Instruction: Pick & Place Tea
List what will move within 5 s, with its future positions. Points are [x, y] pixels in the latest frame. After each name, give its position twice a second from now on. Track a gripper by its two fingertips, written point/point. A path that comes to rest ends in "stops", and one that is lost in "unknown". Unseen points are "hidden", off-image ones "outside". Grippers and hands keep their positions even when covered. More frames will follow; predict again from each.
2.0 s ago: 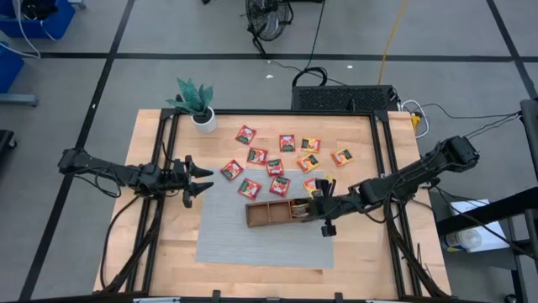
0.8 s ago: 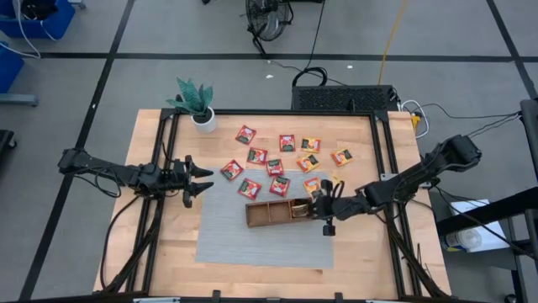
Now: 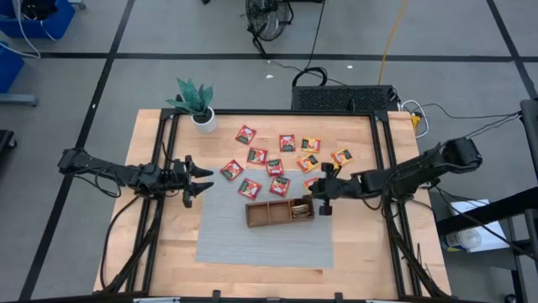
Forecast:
yellow tea packet: [341, 157] [341, 157] [341, 157] hidden hidden hidden hidden [315, 174] [296, 194] [278, 209] [277, 207]
robot's right gripper: [307, 187]/[307, 187] [305, 198]/[305, 198] [306, 190]/[306, 190] [325, 157]/[330, 150] [328, 159]/[334, 150] [336, 161]/[342, 153] [345, 160]/[345, 160] [335, 160]/[335, 160] [290, 207]/[290, 207] [274, 212]/[274, 212] [274, 213]/[274, 209]

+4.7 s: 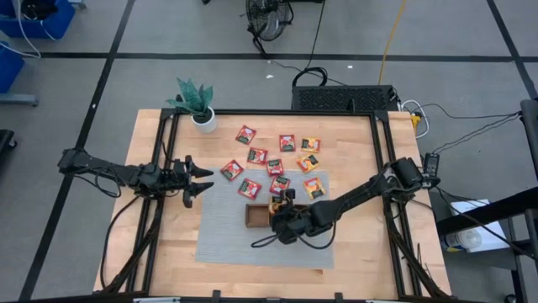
yellow tea packet: [277, 205] [277, 208] [278, 212] [278, 215] [278, 219] [278, 221] [277, 221] [277, 221] hidden hidden hidden
robot's right gripper: [274, 211]/[274, 210] [274, 215]/[273, 208] [277, 208]/[276, 201] [279, 209]/[279, 202] [280, 214]/[279, 207] [281, 217]/[279, 210] [282, 219]/[281, 212] [278, 225]/[277, 219] [270, 222]/[270, 222] [277, 225]/[277, 225] [274, 212]/[274, 212]

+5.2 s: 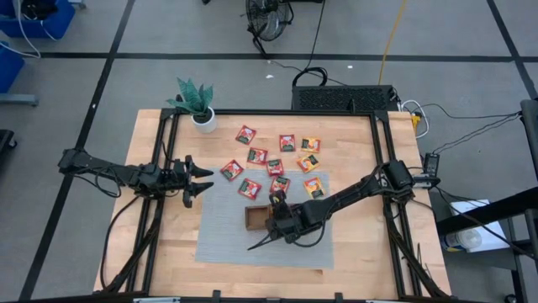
yellow tea packet: [310, 145] [310, 145] [310, 145] [310, 145] [310, 145] [310, 145] [308, 148] [309, 151] [309, 166] [307, 187] [300, 210]
robot's right gripper: [273, 212]/[273, 212] [272, 210]/[272, 210] [307, 169]/[307, 169] [316, 139]/[320, 132] [316, 147]/[322, 141] [311, 142]/[318, 137] [313, 143]/[316, 140] [316, 144]/[316, 144] [312, 139]/[312, 139] [311, 177]/[311, 177] [299, 204]/[299, 204]

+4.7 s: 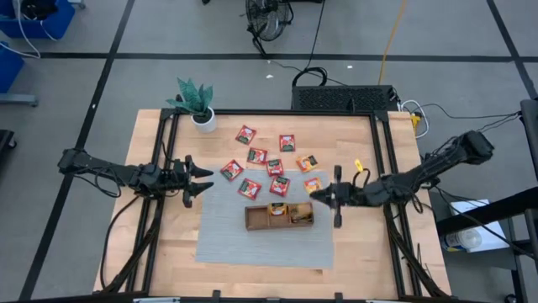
yellow tea packet: [302, 210] [298, 211] [295, 211] [294, 212] [293, 212] [289, 211] [282, 210] [275, 209] stops
robot's right gripper: [309, 193]/[309, 193] [301, 202]/[301, 202] [301, 221]/[300, 212] [297, 219]/[297, 212] [296, 215]/[296, 214] [292, 215]/[292, 215] [275, 209]/[275, 209] [276, 204]/[276, 204] [276, 205]/[276, 205] [276, 206]/[277, 203] [276, 209]/[277, 201]

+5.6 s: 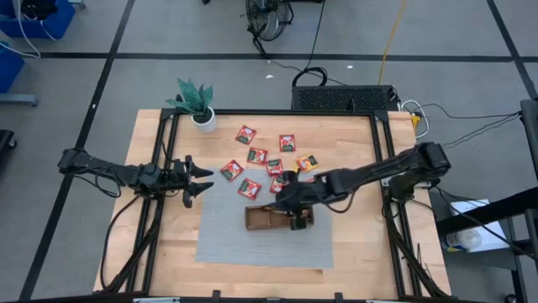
robot's right gripper: [277, 208]/[276, 200] [275, 208]/[274, 201] [275, 212]/[275, 212] [269, 215]/[269, 215] [278, 205]/[278, 205] [284, 212]/[284, 212] [275, 209]/[275, 209] [276, 208]/[276, 208] [275, 209]/[277, 203] [281, 207]/[282, 201] [312, 163]/[314, 158]

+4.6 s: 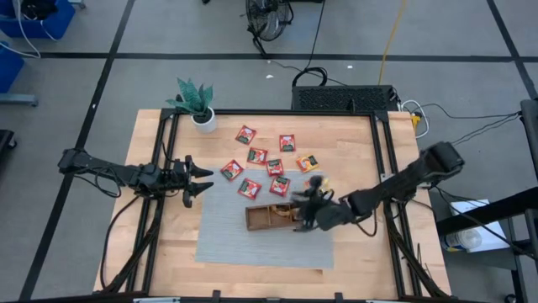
yellow tea packet: [308, 163] [308, 163] [308, 163] [305, 163] [303, 161] [302, 158] [298, 166] [289, 192] [280, 217] stops
robot's right gripper: [289, 196]/[290, 192] [312, 164]/[313, 158] [317, 155]/[322, 145] [303, 163]/[305, 151] [309, 168]/[311, 160] [311, 157]/[311, 156] [307, 158]/[307, 158] [282, 189]/[282, 189] [282, 212]/[282, 212] [284, 211]/[284, 211] [284, 208]/[284, 208]

